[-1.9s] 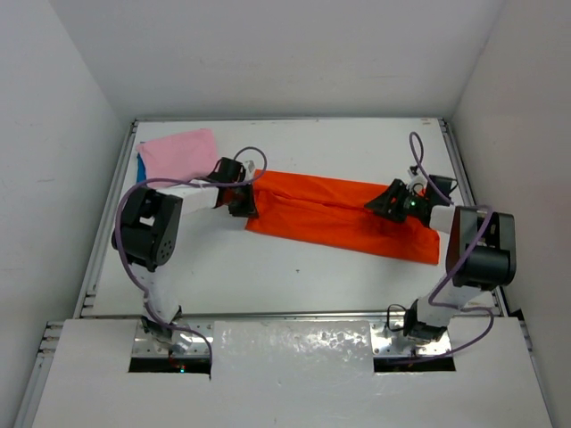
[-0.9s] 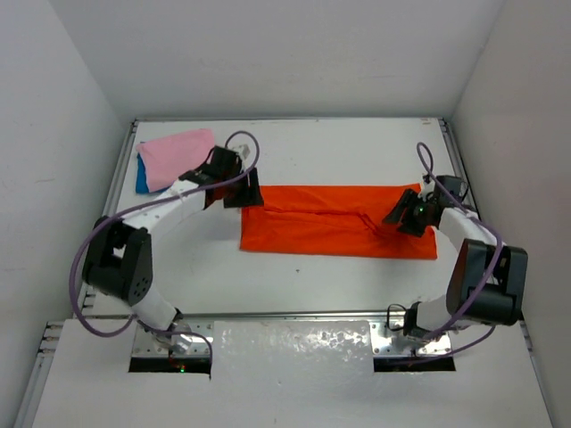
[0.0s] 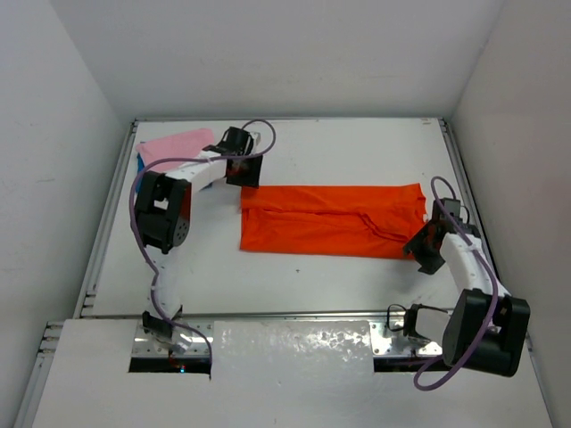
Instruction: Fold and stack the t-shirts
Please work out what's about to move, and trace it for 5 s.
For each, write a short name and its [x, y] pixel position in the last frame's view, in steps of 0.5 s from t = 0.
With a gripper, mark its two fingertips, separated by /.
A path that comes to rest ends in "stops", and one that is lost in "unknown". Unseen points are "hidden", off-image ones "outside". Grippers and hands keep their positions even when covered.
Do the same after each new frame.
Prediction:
orange t-shirt: [337, 221] [332, 222] [328, 218] [328, 218] [328, 218] [327, 218] [327, 218] [323, 213] [325, 204] stops
left gripper: [259, 186]/[252, 187] [249, 210]/[244, 210] [248, 226]/[238, 226] [262, 207]/[255, 207] [269, 202]/[263, 202] [269, 210]/[264, 210] [269, 217]/[264, 218] [269, 239]/[264, 240] [291, 259]/[286, 259] [300, 204]/[288, 207] [268, 229]/[253, 228]
right gripper: [402, 249]/[418, 270] [400, 237]/[416, 258] [401, 196]/[417, 209] [394, 201]/[404, 208] [386, 201]/[393, 207] [376, 196]/[383, 204] [367, 191]/[374, 201] [361, 177]/[366, 183] [345, 164]/[352, 167] [349, 155]/[367, 159] [339, 241]/[357, 246]

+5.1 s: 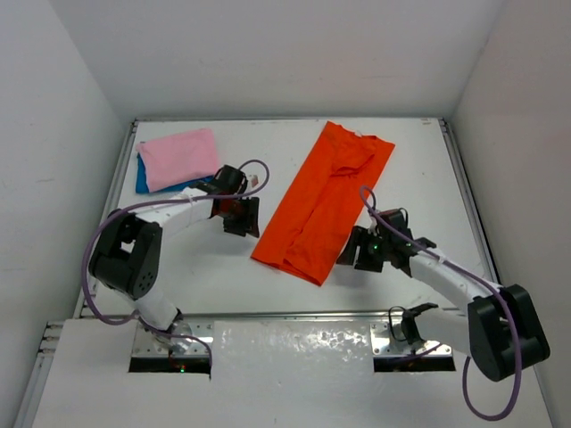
orange t-shirt: [326, 202] [326, 202] [326, 203] [326, 207] [329, 216] [328, 216] [328, 216] [328, 216] [330, 214] [333, 202] [331, 191]
left gripper: [260, 237]/[244, 236] [258, 250]/[244, 249] [258, 253]/[246, 253] [261, 257]/[257, 259] [278, 273]/[274, 275] [276, 275]/[272, 276] [276, 275]/[272, 276] [276, 275]/[272, 276] [281, 262]/[277, 265] [290, 227]/[287, 231] [289, 192]/[286, 195]
right gripper: [336, 263]/[354, 268] [321, 270]/[338, 276] [317, 274]/[331, 280] [334, 284]/[340, 287] [350, 291]/[356, 295] [342, 282]/[351, 289] [340, 281]/[352, 289] [343, 289]/[350, 295] [349, 285]/[354, 289] [353, 260]/[357, 265] [359, 233]/[363, 237]

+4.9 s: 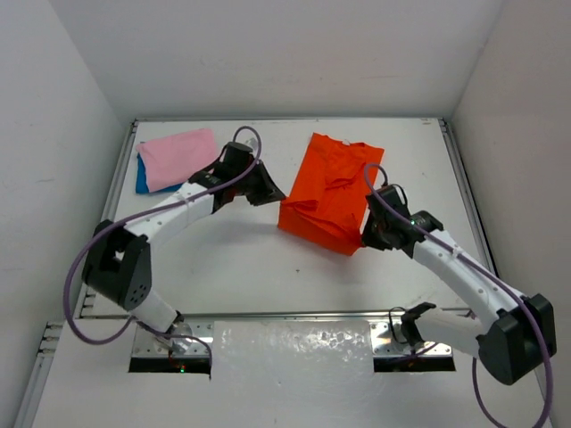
orange t-shirt: [332, 192] [330, 188] [331, 186] [336, 179] [337, 171] [337, 170] [337, 170] [338, 178] [329, 208] [321, 226] [319, 228]
left gripper: [286, 197]/[284, 200] [296, 176]/[293, 179] [303, 168]/[300, 170] [309, 162]/[306, 164] [318, 140]/[304, 152] [288, 175]/[269, 183] [299, 188]/[281, 193] [293, 203]/[286, 206] [288, 241]/[284, 243] [287, 249]/[278, 252] [292, 233]/[273, 236]
right gripper: [360, 241]/[364, 245] [357, 210]/[361, 214] [361, 197]/[365, 201] [369, 186]/[374, 191] [368, 173]/[378, 183] [362, 191]/[383, 204] [346, 206]/[366, 217] [345, 218]/[361, 225] [354, 249]/[366, 253] [360, 256]/[372, 261] [358, 240]/[376, 247]

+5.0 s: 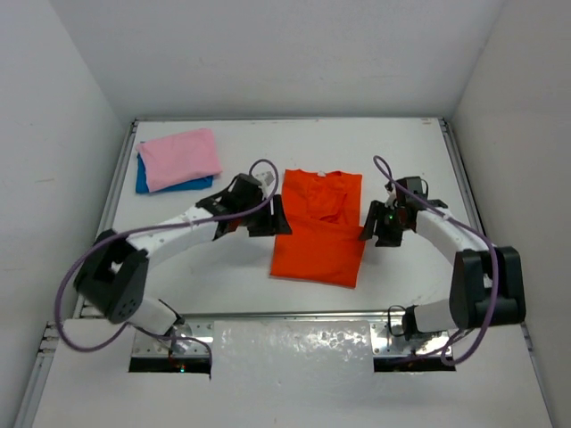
orange t-shirt: [319, 228] [319, 228] [319, 228] [319, 228] [319, 230] [317, 218] [314, 207] [313, 197] [309, 192] stops
left gripper: [293, 233]/[274, 235] [278, 245]/[261, 247] [280, 259]/[268, 261] [284, 273]/[275, 276] [280, 271]/[277, 274] [288, 244]/[285, 248] [286, 209]/[284, 212] [287, 178]/[285, 181] [277, 158]/[265, 167] [279, 148]/[267, 157] [283, 158]/[271, 164]
right gripper: [359, 239]/[376, 246] [355, 250]/[374, 258] [349, 265]/[366, 271] [344, 279]/[357, 285] [355, 281]/[360, 284] [356, 252]/[361, 254] [353, 216]/[357, 219] [348, 180]/[352, 183] [341, 167]/[357, 174] [347, 182]/[356, 188] [344, 188]/[358, 195]

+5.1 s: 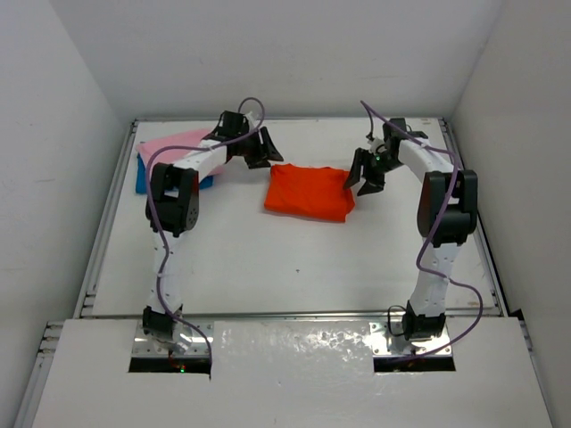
orange t-shirt: [309, 192] [311, 193] [312, 193] [312, 193] [312, 194] [314, 194] [318, 197] [320, 199] [320, 199] [321, 200] [326, 227]
left gripper: [284, 160]/[271, 166] [291, 162]/[283, 166] [300, 145]/[288, 152] [293, 160]/[277, 165] [295, 162]/[279, 166] [297, 177]/[282, 181] [295, 185]/[280, 189] [299, 167]/[284, 171] [293, 173]/[277, 177] [278, 169]/[261, 173] [279, 166]/[261, 169]
right gripper: [344, 188]/[358, 195] [340, 200]/[351, 203] [339, 201]/[351, 208] [346, 179]/[360, 187] [344, 178]/[353, 185] [345, 181]/[351, 185] [351, 187]/[355, 190] [354, 184]/[365, 190] [315, 173]/[323, 180] [301, 194]/[307, 203] [309, 229]/[316, 237]

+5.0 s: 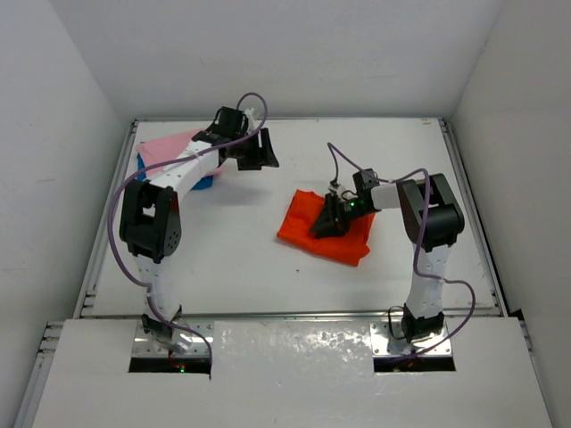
orange t-shirt: [327, 227] [331, 226] [331, 225] [330, 223] [330, 223] [330, 223] [330, 223] [336, 225] [343, 227] [320, 186] [290, 168]
left gripper: [279, 166]/[261, 169] [299, 187]/[291, 188] [302, 204]/[297, 205] [302, 193]/[298, 195] [296, 189]/[280, 188] [289, 213]/[272, 214] [300, 214]/[285, 217] [315, 218]/[296, 219] [314, 221]/[309, 221] [298, 171]/[294, 173] [270, 154]/[265, 157]
right gripper: [310, 230]/[316, 237] [317, 205]/[321, 207] [334, 233]/[338, 236] [346, 250]/[350, 252] [346, 215]/[355, 221] [348, 202]/[360, 209] [355, 199]/[367, 207] stops

